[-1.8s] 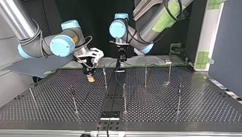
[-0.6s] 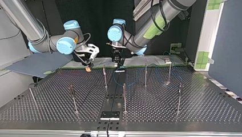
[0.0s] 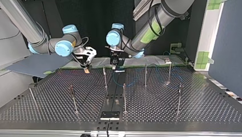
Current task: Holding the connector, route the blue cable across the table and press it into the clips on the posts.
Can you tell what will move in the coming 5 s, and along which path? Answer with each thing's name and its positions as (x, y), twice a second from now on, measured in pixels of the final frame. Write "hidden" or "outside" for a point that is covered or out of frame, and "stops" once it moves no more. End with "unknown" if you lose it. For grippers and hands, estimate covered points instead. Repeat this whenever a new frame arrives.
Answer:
robot's left gripper: (114, 69) (114, 70) (115, 75) (114, 68) (112, 70) (114, 74) (119, 81) (117, 82) (115, 75) (109, 68) (99, 64)
robot's right gripper: (89, 69) (85, 71) (83, 72) (85, 71) (84, 71) (79, 75) (72, 79) (70, 80) (68, 80) (68, 80) (66, 80)

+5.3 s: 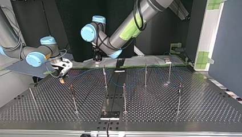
robot's left gripper: (98, 65) (96, 64) (96, 65) (92, 72) (94, 72) (91, 75) (93, 74) (92, 75) (85, 81) (83, 85) (82, 82)
robot's right gripper: (65, 79) (66, 79) (66, 79) (66, 79) (67, 79) (67, 79) (67, 80) (62, 86) (55, 89) (54, 90) (53, 91)

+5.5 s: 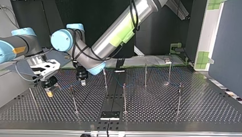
robot's left gripper: (84, 85) (88, 94) (92, 95) (89, 93) (89, 89) (83, 80) (79, 78) (81, 79) (80, 75) (80, 67) (83, 56)
robot's right gripper: (55, 91) (53, 93) (50, 96) (50, 96) (50, 96) (50, 96) (51, 96) (53, 95) (54, 95) (52, 96) (51, 96)

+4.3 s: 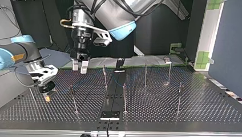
robot's left gripper: (80, 71) (80, 59) (87, 52) (96, 51) (107, 56) (117, 58) (127, 57) (138, 54) (141, 45) (143, 40) (143, 40)

